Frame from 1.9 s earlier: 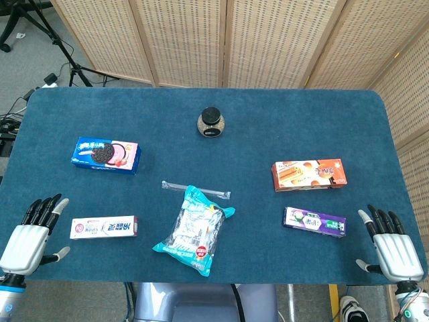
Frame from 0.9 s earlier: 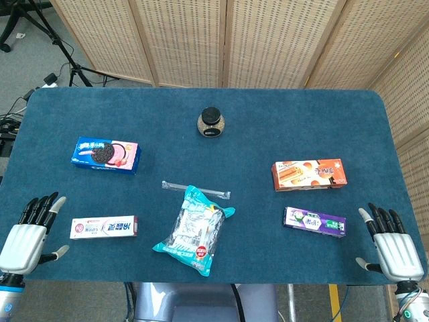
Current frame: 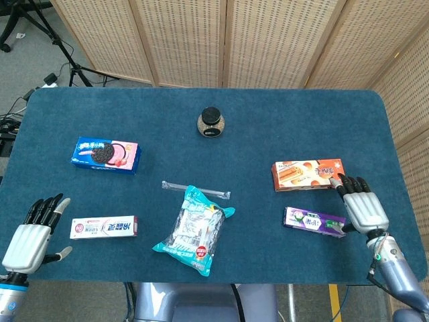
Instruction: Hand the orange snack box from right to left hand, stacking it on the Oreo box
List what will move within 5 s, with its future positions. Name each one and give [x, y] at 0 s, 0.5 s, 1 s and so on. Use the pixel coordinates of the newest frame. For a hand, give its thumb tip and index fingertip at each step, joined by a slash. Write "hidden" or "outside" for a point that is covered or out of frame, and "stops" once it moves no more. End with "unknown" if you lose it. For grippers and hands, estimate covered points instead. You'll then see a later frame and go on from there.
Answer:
orange snack box: [309, 174] [309, 174] [309, 174] [308, 174] [301, 174] [282, 172] [246, 171] [226, 171] [218, 170] [206, 174] [213, 176]
right robot hand: [332, 227]/[331, 179] [317, 202]/[314, 158] [312, 195]/[308, 155] [312, 190]/[310, 155] [304, 189]/[303, 156] [287, 186]/[284, 152] [253, 185]/[246, 151] [231, 184]/[224, 151] [222, 183]/[215, 150] [210, 188]/[203, 154] [220, 190]/[211, 150]

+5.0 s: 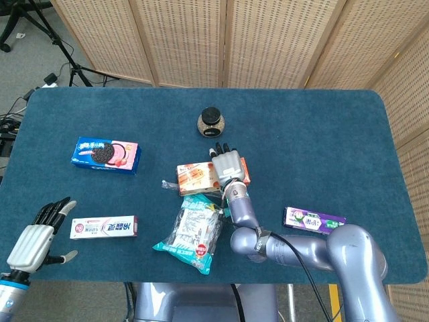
left robot hand: [76, 252]/[75, 202] [77, 252]/[76, 202] [79, 253]/[79, 204] [86, 250]/[87, 201] [101, 230]/[105, 181] [134, 205]/[141, 156] [174, 196]/[187, 151] [203, 199]/[219, 157] [212, 206]/[226, 166] [212, 201]/[227, 160] [211, 197]/[226, 156]
right robot hand: [220, 190]/[211, 150] [245, 192]/[236, 149] [284, 205]/[276, 158] [330, 230]/[328, 180] [346, 238]/[352, 190] [346, 237]/[355, 189] [345, 237]/[355, 189] [349, 237]/[360, 188] [350, 236]/[363, 187] stops

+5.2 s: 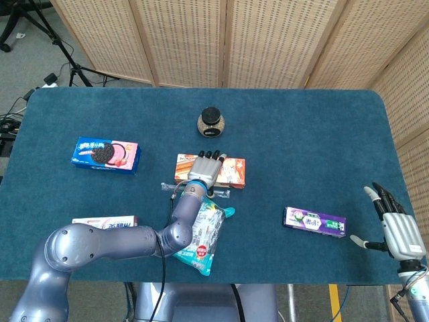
orange snack box: [210, 171] [209, 172] [205, 170] [202, 156] [174, 140] [125, 131] [101, 137] [95, 147] [91, 147] [95, 150] [99, 145]
left robot hand: [210, 197]/[225, 156] [207, 195]/[221, 156] [204, 188]/[214, 154] [200, 176]/[211, 139] [170, 160]/[185, 121] [122, 154]/[136, 113] [99, 158]/[112, 119] [93, 165]/[108, 129] [87, 166]/[102, 128] [87, 167]/[102, 123] [90, 156]/[100, 109]
right robot hand: [351, 237]/[365, 188] [351, 237]/[364, 188] [351, 237]/[365, 188] [353, 236]/[367, 187] [353, 236]/[367, 187] [349, 237]/[362, 188] [347, 238]/[358, 190] [346, 238]/[357, 190] [345, 239]/[356, 191] stops

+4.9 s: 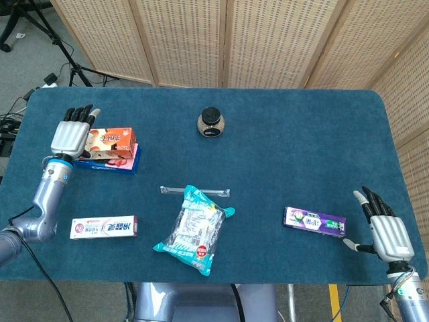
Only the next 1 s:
left robot hand: [88, 157]/[99, 110] [99, 152]/[101, 103] [71, 197]/[71, 152]

